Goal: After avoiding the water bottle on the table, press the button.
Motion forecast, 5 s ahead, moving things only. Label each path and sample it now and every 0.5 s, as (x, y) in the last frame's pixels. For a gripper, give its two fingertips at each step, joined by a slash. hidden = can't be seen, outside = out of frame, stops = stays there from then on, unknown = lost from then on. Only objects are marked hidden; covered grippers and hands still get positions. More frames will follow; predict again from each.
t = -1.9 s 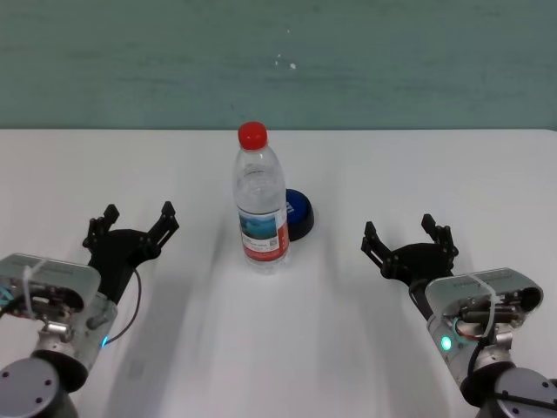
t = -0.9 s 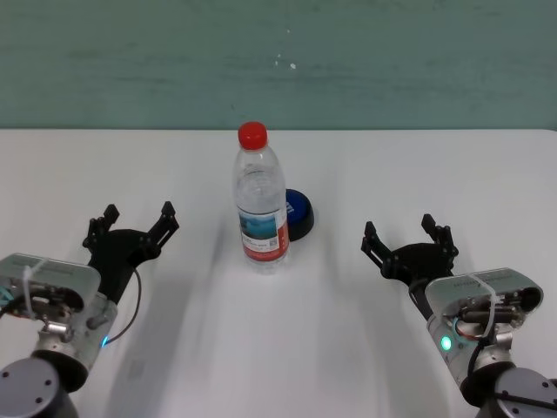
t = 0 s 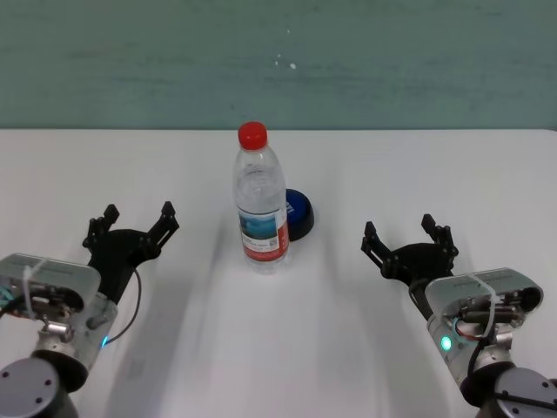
robot's left gripper: (99, 198)/(155, 205) (98, 203)/(154, 210) (92, 210)/(149, 219) (85, 217)/(143, 228) (88, 222)/(147, 236) (98, 224)/(156, 240) (112, 229)/(170, 248) (132, 238)/(189, 259) (147, 238)/(202, 259) (157, 236)/(212, 257) (164, 232)/(218, 253)

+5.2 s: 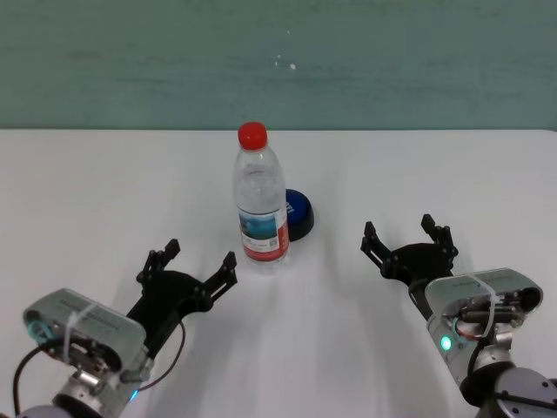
robot's left gripper: (167, 228)/(221, 250) (173, 218)/(228, 240) (177, 213)/(231, 234) (180, 213)/(233, 234) (182, 213)/(235, 234) (184, 213)/(237, 234) (184, 212)/(237, 233) (182, 213)/(236, 233) (170, 213)/(223, 233) (140, 210)/(196, 228) (121, 199)/(177, 215)

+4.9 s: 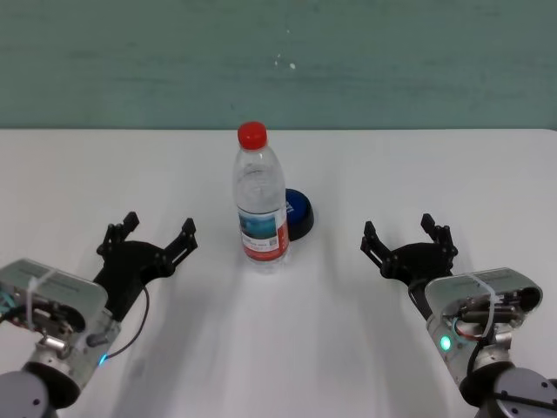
robot's left gripper: (123, 202)/(179, 218) (117, 191)/(173, 207) (117, 186)/(173, 202) (119, 181)/(174, 197) (125, 177)/(179, 193) (135, 173)/(188, 190) (143, 166)/(195, 184) (146, 159)/(198, 178) (148, 153)/(200, 172) (150, 148)/(202, 167) (156, 143)/(207, 162)

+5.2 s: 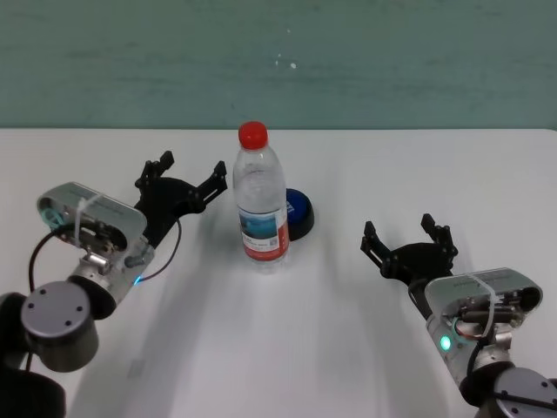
robot's left gripper: (159, 142)/(211, 161) (166, 140)/(216, 160) (167, 138)/(217, 159) (169, 134)/(219, 156) (171, 133)/(221, 154) (171, 131)/(220, 153) (172, 132)/(221, 153) (171, 131)/(219, 152) (156, 128)/(205, 147) (127, 127)/(178, 143) (99, 132)/(153, 146)

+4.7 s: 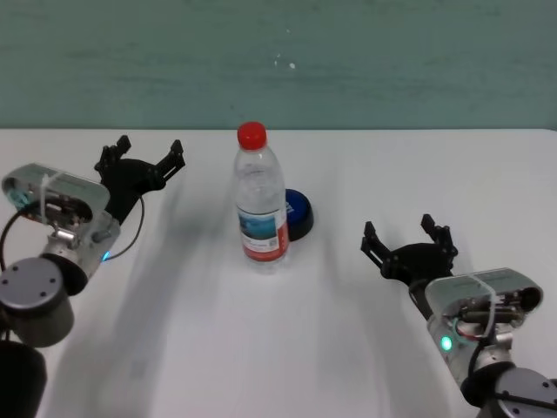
robot's left gripper: (115, 128)/(167, 143) (91, 136)/(145, 149) (78, 147)/(134, 160) (74, 160)/(132, 173) (78, 174)/(136, 187) (89, 182)/(147, 197) (98, 189)/(156, 205) stops
robot's right gripper: (366, 218)/(420, 212) (366, 218)/(420, 212) (366, 218)/(420, 212) (366, 218)/(420, 212) (366, 218)/(420, 212) (366, 218)/(420, 212) (366, 218)/(420, 212) (371, 213)/(425, 206) (383, 197)/(438, 188) (384, 179)/(438, 168) (383, 169)/(435, 156)

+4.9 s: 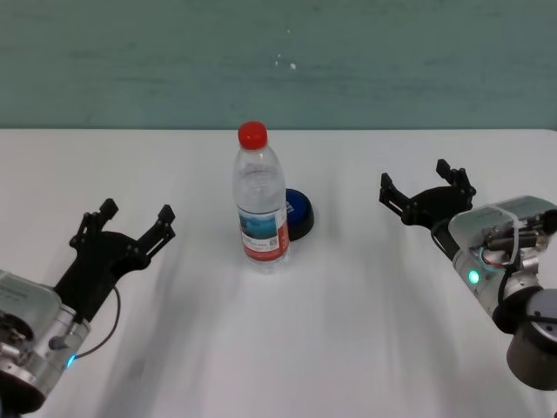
robot's right gripper: (383, 170)/(435, 158) (381, 164)/(433, 151) (376, 161)/(426, 147) (366, 156)/(415, 141) (352, 150)/(399, 134) (340, 149)/(384, 131) (326, 147)/(370, 129) (314, 146)/(358, 130) (303, 150)/(347, 135) (294, 155)/(338, 139) (290, 158)/(332, 143)

